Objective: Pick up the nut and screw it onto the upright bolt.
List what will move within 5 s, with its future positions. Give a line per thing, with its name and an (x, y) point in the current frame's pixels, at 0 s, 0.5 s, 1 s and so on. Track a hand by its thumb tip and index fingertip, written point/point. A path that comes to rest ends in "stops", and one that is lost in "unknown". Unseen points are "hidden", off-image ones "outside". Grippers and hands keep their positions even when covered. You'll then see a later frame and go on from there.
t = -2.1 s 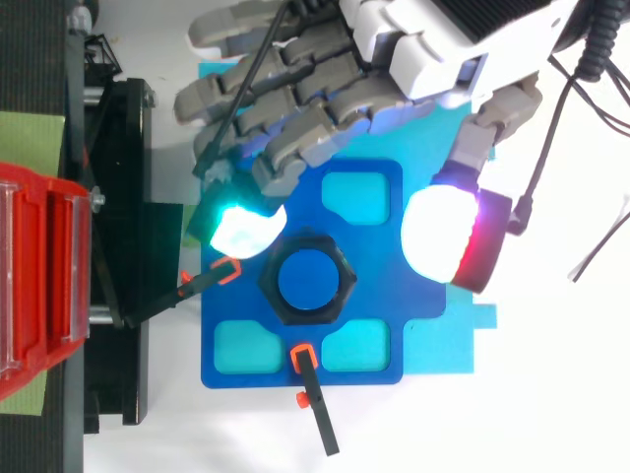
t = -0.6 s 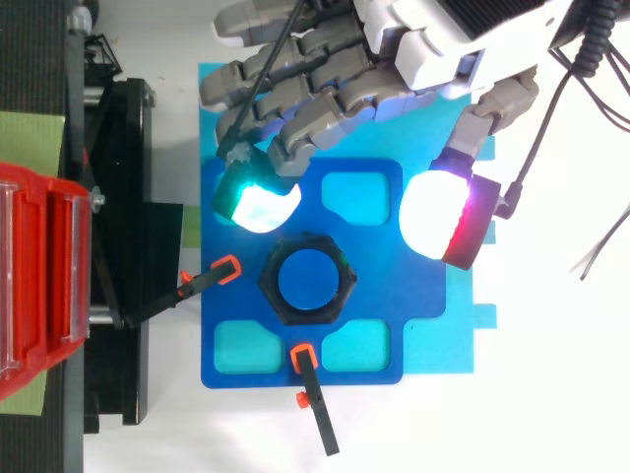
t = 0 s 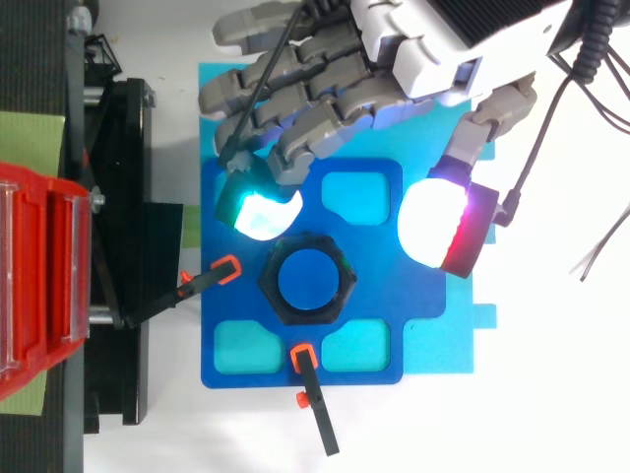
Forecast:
five-fingered robot hand: (424, 242)/(270, 225) (422, 254)/(282, 231) (426, 251)/(326, 216) (431, 251)/(351, 208) (438, 263)/(303, 230) (445, 276)/(255, 252) (420, 287)/(246, 264) (396, 299)/(237, 276) (384, 306)/(234, 284) (381, 309)/(236, 288) (383, 309)/(244, 285)

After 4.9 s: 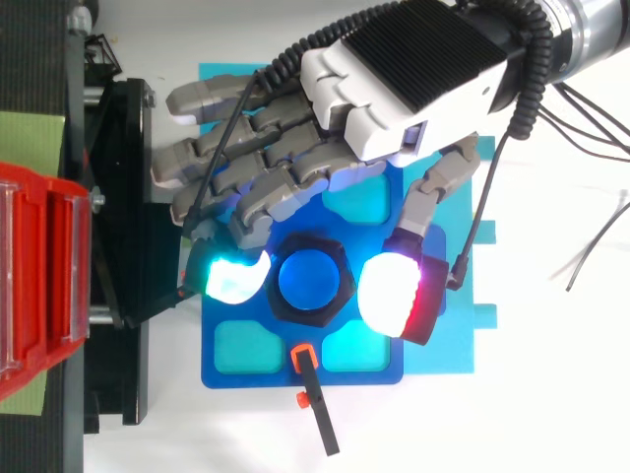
five-fingered robot hand: (381, 312)/(241, 289) (390, 298)/(255, 271) (408, 262)/(281, 235) (421, 243)/(328, 215) (423, 238)/(311, 204) (416, 254)/(283, 226) (409, 270)/(256, 247) (404, 280)/(241, 260) (401, 283)/(246, 261) (405, 276)/(259, 251) (417, 255)/(282, 227)

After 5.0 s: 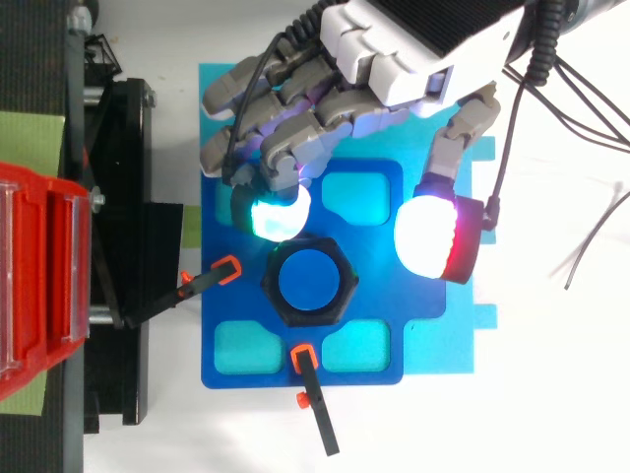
five-fingered robot hand: (417, 255)/(282, 227) (421, 244)/(312, 220) (433, 238)/(297, 213) (434, 238)/(281, 215) (432, 241)/(267, 219) (426, 246)/(261, 223) (415, 261)/(262, 232) (411, 268)/(272, 233) (414, 259)/(291, 221) (419, 251)/(294, 217) (422, 259)/(268, 228)

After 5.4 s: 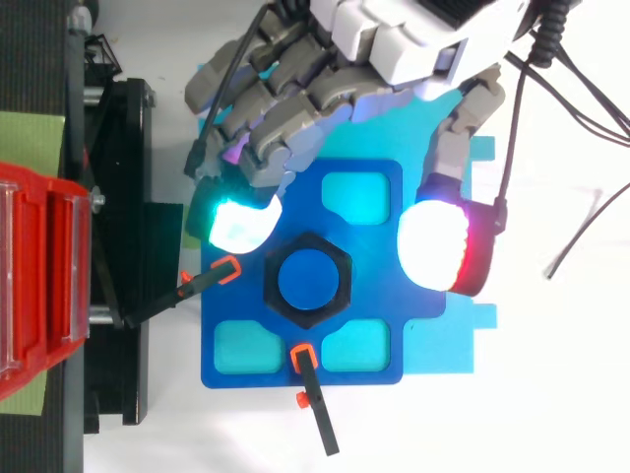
five-fingered robot hand: (424, 265)/(247, 237) (415, 276)/(251, 246) (407, 286)/(254, 254) (401, 290)/(262, 255) (409, 265)/(286, 228) (415, 249)/(293, 215) (423, 243)/(277, 215) (427, 260)/(250, 234) (418, 289)/(239, 259) (411, 296)/(242, 264) (408, 295)/(248, 261)

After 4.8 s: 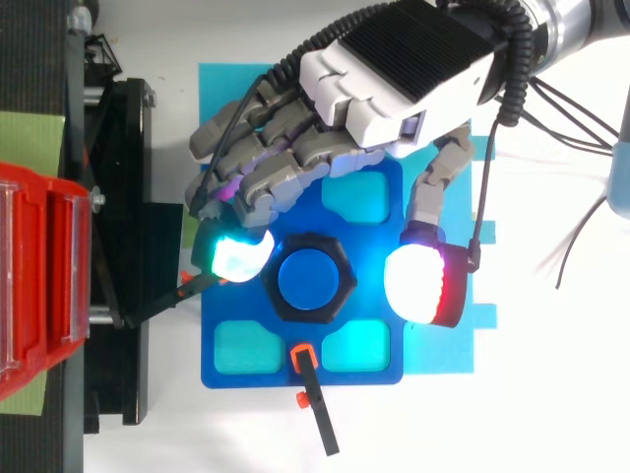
five-fingered robot hand: (407, 301)/(244, 267) (411, 287)/(253, 251) (414, 278)/(260, 241) (415, 275)/(264, 238) (415, 272)/(266, 236) (417, 268)/(269, 233) (416, 268)/(270, 233) (409, 270)/(270, 234) (407, 276)/(271, 237) stops

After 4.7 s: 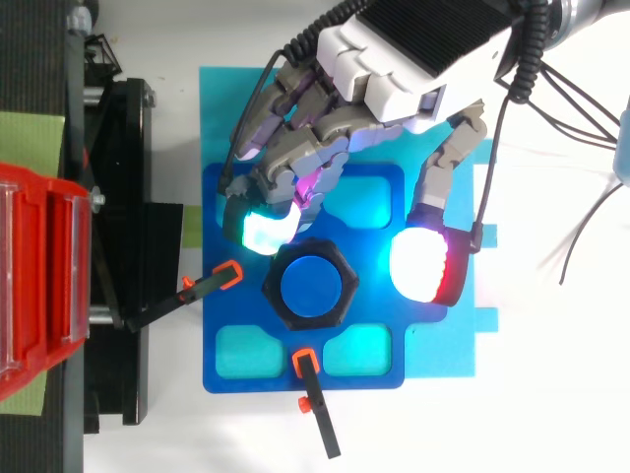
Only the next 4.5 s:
five-fingered robot hand: (411, 281)/(272, 241) (408, 281)/(272, 240) (408, 279)/(272, 240) (408, 279)/(272, 240) (408, 280)/(272, 242) (408, 280)/(272, 242) (410, 280)/(274, 240) (429, 263)/(282, 225) (467, 228)/(293, 198) (542, 209)/(323, 163)

